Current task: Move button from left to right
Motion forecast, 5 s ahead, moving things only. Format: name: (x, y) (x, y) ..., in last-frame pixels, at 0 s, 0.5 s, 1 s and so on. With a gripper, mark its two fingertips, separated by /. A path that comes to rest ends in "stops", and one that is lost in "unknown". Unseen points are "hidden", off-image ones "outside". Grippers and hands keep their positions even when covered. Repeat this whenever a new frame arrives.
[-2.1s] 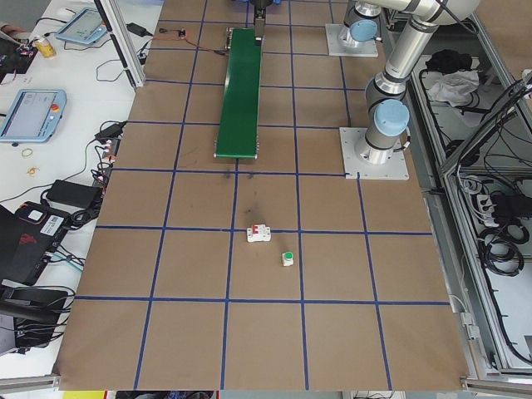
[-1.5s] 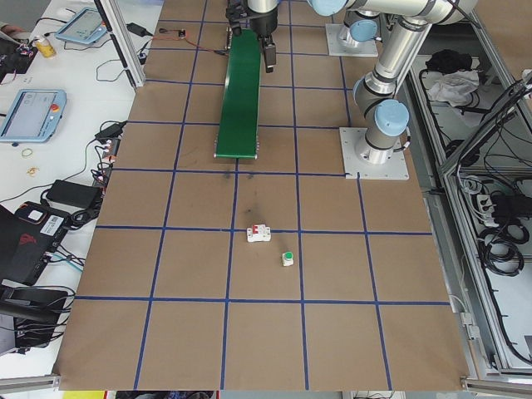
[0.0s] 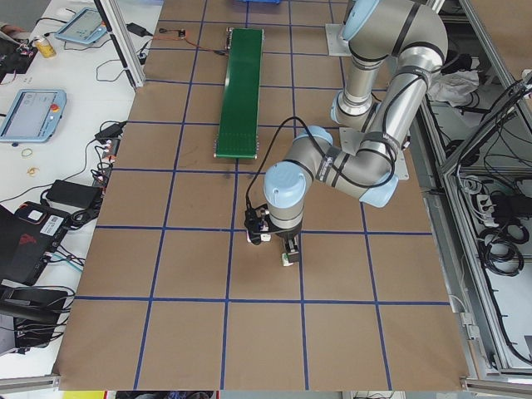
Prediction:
white push button with green cap: (288, 259) (288, 259) (288, 259) (288, 259) hidden hidden hidden hidden (288, 258) (277, 232) (263, 196)
left gripper: (293, 262)/(289, 246) (292, 265)/(289, 249) (291, 269)/(289, 253) (290, 271)/(288, 255) (289, 273)/(288, 256) (289, 275)/(288, 257) (288, 274)/(288, 257) (288, 272)/(288, 257) (288, 270)/(288, 258) (277, 242)/(278, 232) (261, 202)/(264, 194)

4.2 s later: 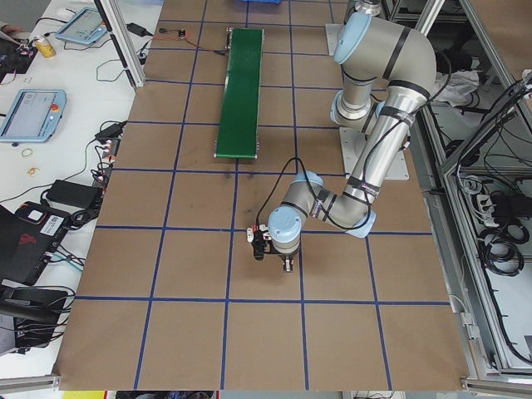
white push button with green cap: (288, 258) (273, 221) (258, 184) (245, 151) (236, 126) (229, 104) (230, 111) (231, 119) (233, 124) (235, 127) (237, 131)
left gripper: (288, 269)/(288, 258) (272, 230)/(273, 220) (256, 190)/(259, 182) (244, 154)/(246, 148) (238, 127)/(235, 123) (234, 103)/(225, 101) (235, 111)/(226, 109) (237, 119)/(227, 117) (239, 124)/(228, 123) (241, 127)/(229, 126) (243, 131)/(231, 129)

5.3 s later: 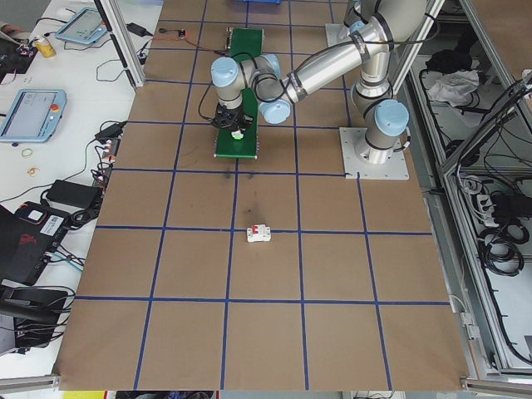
white push button with green cap: (238, 132) hidden hidden hidden (243, 91) (244, 84) (245, 76) (245, 65) (246, 54) (247, 48) hidden
left gripper: (244, 132)/(232, 131) (248, 130)/(229, 129) (249, 129)/(227, 125) (249, 117)/(229, 109) (247, 85)/(234, 74) (248, 57)/(240, 45) (248, 32)/(246, 21) (243, 30)/(242, 19) (238, 28)/(238, 17) stops

